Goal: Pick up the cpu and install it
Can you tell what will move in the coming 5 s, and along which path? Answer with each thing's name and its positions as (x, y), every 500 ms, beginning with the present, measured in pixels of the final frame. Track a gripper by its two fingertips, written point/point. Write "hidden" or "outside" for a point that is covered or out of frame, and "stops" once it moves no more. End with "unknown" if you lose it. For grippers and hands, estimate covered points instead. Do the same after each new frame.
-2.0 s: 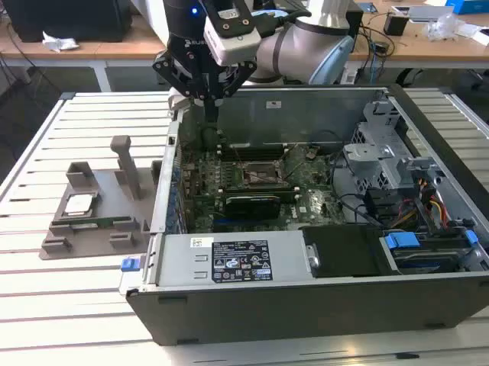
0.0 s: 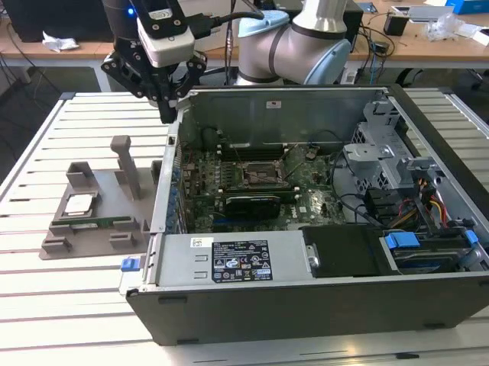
gripper: (165, 120)/(164, 120) (158, 120)/(157, 120) (148, 120)/(148, 120) (135, 120)/(134, 120) (126, 121)/(126, 121) (116, 121)/(116, 121) (107, 121)/(106, 121) (97, 121)/(97, 121) (83, 122)/(82, 122) (73, 122)/(72, 122) (66, 122)/(66, 122)

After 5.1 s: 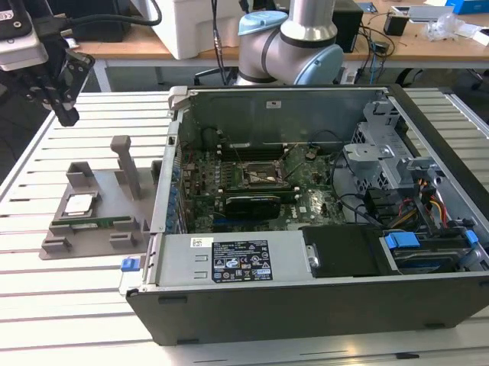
gripper: (65, 122)/(64, 122) (58, 122)/(58, 122) (51, 122)/(51, 122) (41, 121)/(41, 121) (27, 121)/(26, 121) (16, 122)/(15, 122) (13, 122)/(12, 122) (12, 122)/(12, 122) (12, 122)/(12, 122) (17, 122)/(7, 122) (25, 122)/outside

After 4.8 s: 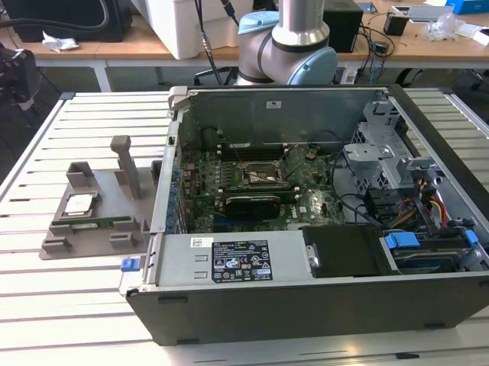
gripper: (23, 122)/(0, 122) (25, 123)/outside (27, 123)/outside (27, 123)/outside (29, 128)/outside (31, 130)/outside (32, 132)/(1, 134) (34, 135)/(3, 137) (36, 139)/(6, 140) (38, 142)/(7, 143) (40, 144)/(9, 146)

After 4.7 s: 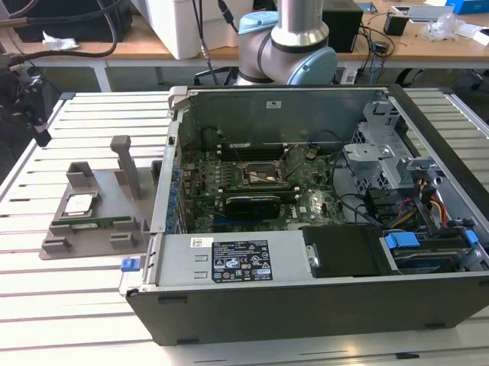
gripper: (39, 143)/(8, 145) (41, 146)/(10, 147) (42, 149)/(12, 150) (44, 151)/(14, 152) (46, 154)/(16, 155) (47, 155)/(17, 157) (48, 157)/(19, 159) (49, 159)/(20, 161) (51, 163)/(23, 164) (52, 165)/(24, 167) (54, 168)/(26, 170)

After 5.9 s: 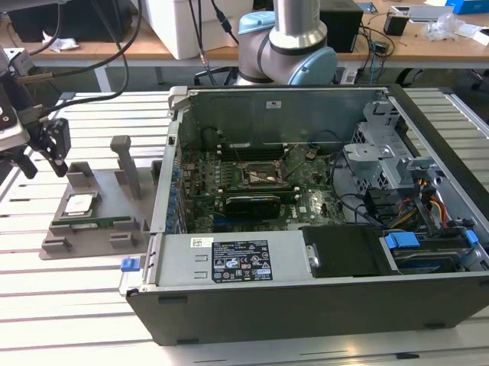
gripper: (58, 173)/(30, 175) (59, 176)/(32, 177) (60, 178)/(33, 179) (61, 180)/(35, 181) (63, 181)/(36, 183) (64, 185)/(38, 186) (66, 187)/(40, 188) (68, 190)/(42, 191) (70, 193)/(45, 195) (74, 197)/(49, 198) (81, 200)/(56, 202)

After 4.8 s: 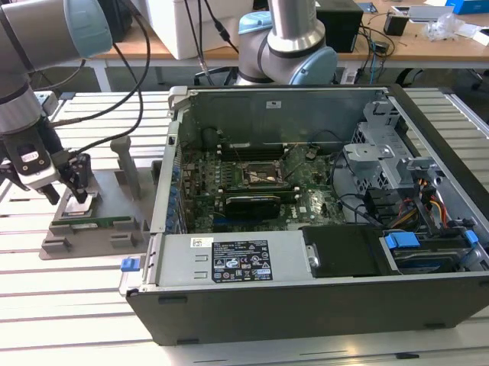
gripper: (79, 200)/(54, 201) (85, 200)/(60, 202) (86, 200)/(61, 202) (86, 200)/(61, 202) (88, 200)/(59, 203) (90, 201)/(61, 204) (89, 203)/(61, 206) stops

